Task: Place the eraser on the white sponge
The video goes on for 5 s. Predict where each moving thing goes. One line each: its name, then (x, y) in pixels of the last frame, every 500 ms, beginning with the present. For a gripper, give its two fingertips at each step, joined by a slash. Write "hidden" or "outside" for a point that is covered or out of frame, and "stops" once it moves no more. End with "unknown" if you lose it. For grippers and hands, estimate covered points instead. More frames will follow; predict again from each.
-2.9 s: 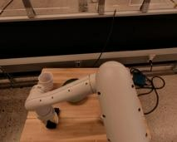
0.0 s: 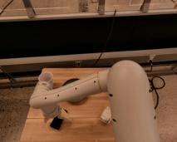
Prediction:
black rectangular eraser: (59, 119) (59, 119) (59, 119) (60, 119) (60, 119) (62, 118) (71, 115) (80, 112) (90, 109) (101, 108) (105, 108)
robot's right gripper: (67, 121)/(47, 124) (67, 121)/(46, 124) (67, 121)/(47, 124) (64, 122)/(54, 124) (60, 123)/(58, 123) (61, 122)/(59, 122) (65, 116)/(63, 116) (74, 114)/(73, 114) (90, 112)/(88, 112) (101, 112)/(99, 111) (108, 114)/(100, 110)

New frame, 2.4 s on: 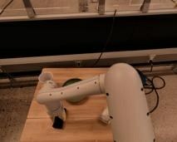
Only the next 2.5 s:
black rectangular eraser: (60, 119) (69, 115) (78, 112) (87, 109) (99, 108) (104, 108)
robot's right gripper: (60, 123)/(59, 123) (63, 117)/(62, 117) (72, 114)/(70, 114) (87, 112)/(86, 112) (99, 112)/(98, 111) (105, 113)/(100, 110)

